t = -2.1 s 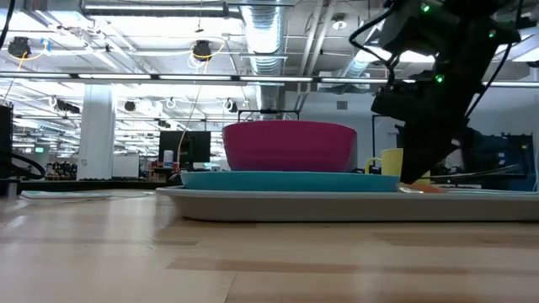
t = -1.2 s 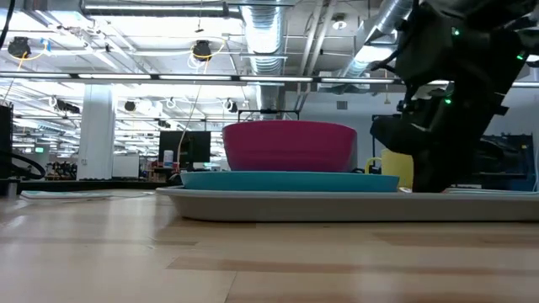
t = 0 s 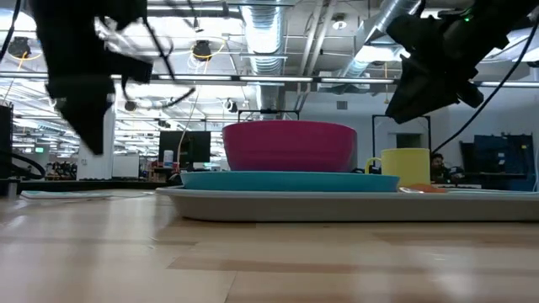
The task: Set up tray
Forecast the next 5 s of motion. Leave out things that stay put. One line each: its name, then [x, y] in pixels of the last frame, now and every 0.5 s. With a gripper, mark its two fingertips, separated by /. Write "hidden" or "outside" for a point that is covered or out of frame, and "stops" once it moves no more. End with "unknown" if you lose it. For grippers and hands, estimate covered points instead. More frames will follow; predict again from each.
white and teal napkin: [84, 195] [84, 195] [74, 195] [75, 195] [80, 196] [84, 196] [80, 195] [102, 182] [165, 101] hidden hidden
robot's left gripper: [98, 151]/[98, 153] [106, 194]/[109, 196] [135, 174]/[139, 175] [95, 175]/[97, 179] [89, 192]/[91, 195] [111, 183]/[114, 185] [105, 200]/[109, 201] [112, 202]/[112, 202] [181, 106]/[181, 106] outside outside
robot's right gripper: [387, 115]/[395, 120] [379, 114]/[385, 118] [368, 111]/[375, 113] [368, 110]/[375, 112] [370, 107]/[376, 110] [368, 106]/[374, 109] [368, 107]/[374, 110] [360, 100]/[365, 103] [339, 73]/[344, 78] outside outside

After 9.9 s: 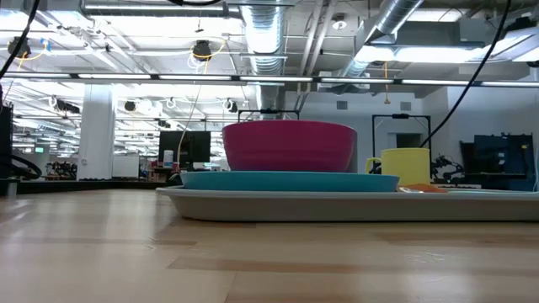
white and teal napkin: hidden hidden hidden [466, 21] [462, 85] [457, 151] [472, 161] [477, 175] [482, 189] hidden hidden
robot's right gripper: outside outside outside outside [379, 5]/[379, 5] [387, 95]/[387, 95] [393, 123]/[393, 123] [410, 152]/[412, 158] [417, 177]/[421, 182] [413, 181]/[416, 187] [424, 191]/[429, 196]

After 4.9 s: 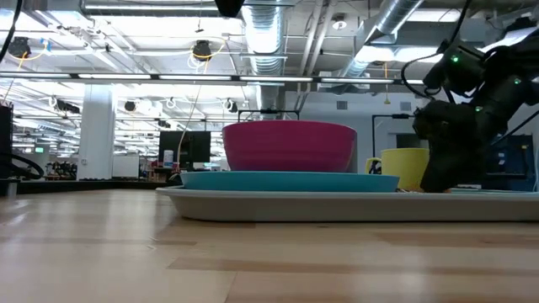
spoon with teal handle: [468, 191] [468, 192] [468, 193] [468, 193] [473, 187] [481, 182] [483, 191] stops
grey tray: [358, 205] [358, 205] [358, 205] [358, 205] [358, 205] [358, 205] [358, 205] [358, 205] [358, 205] [354, 205] [346, 206]
magenta bowl: [289, 148] [289, 148] [289, 148] [289, 148] [289, 148] [289, 148] [289, 148] [289, 148] [289, 148] [285, 148] [274, 147]
teal plate: [290, 183] [290, 183] [290, 183] [290, 183] [290, 183] [290, 183] [290, 183] [290, 183] [290, 183] [286, 183] [277, 183]
yellow mug: [403, 170] [403, 170] [403, 170] [403, 170] [403, 170] [403, 170] [403, 170] [403, 170] [403, 170] [406, 170] [413, 169]
robot's left gripper: outside outside outside outside outside outside [282, 2]/outside [282, 2]/outside [280, 8]/outside [277, 15]/[280, 3] [276, 16]/[280, 5]
robot's right gripper: [419, 186]/[423, 192] [420, 173]/[424, 177] [454, 183]/[458, 185] [457, 201]/[460, 200] [451, 187]/[452, 187] [456, 184]/[460, 185] [460, 202]/[466, 202] [453, 192]/[464, 193] [484, 175]/[496, 174] [536, 193]/[536, 193] outside

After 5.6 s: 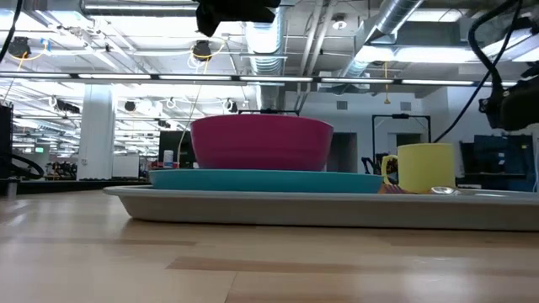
robot's left gripper: [276, 17]/[280, 6] outside outside outside outside outside outside outside [104, 0]/outside [130, 62]/[121, 57] [130, 63]/[120, 58]
robot's right gripper: outside [509, 79]/[509, 79] [445, 1]/[445, 1] [447, 18]/[447, 18] [427, 30]/[427, 30] outside [431, 12]/[431, 12] [429, 35]/[429, 35] [421, 47]/[421, 47] stops

